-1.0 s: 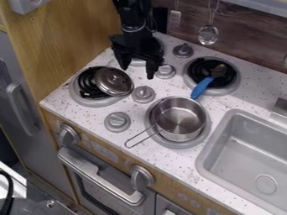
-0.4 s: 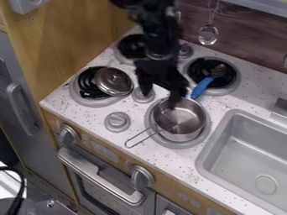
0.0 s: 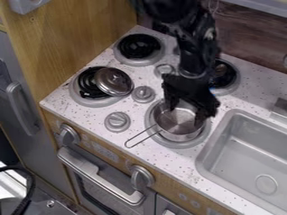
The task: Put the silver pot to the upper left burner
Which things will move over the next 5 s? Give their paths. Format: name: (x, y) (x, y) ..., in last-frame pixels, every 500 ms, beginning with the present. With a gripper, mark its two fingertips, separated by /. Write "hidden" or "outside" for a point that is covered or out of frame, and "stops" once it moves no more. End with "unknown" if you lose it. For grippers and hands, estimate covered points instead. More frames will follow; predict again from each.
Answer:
silver pot with wire handle: (178, 119) (177, 120) (176, 120) (164, 109) (152, 66) (140, 49) (134, 47) (136, 46) (136, 46) (131, 50) (126, 54)
black robot gripper: (171, 110)/(197, 126) (171, 126)/(195, 142) (173, 131)/(192, 147) (176, 119)/(183, 126) (165, 75)/(171, 82) (152, 57)/(157, 63) (145, 54)/(150, 61) (147, 52)/(152, 58) (146, 53)/(154, 60) (141, 55)/(157, 64) (128, 60)/(150, 70)

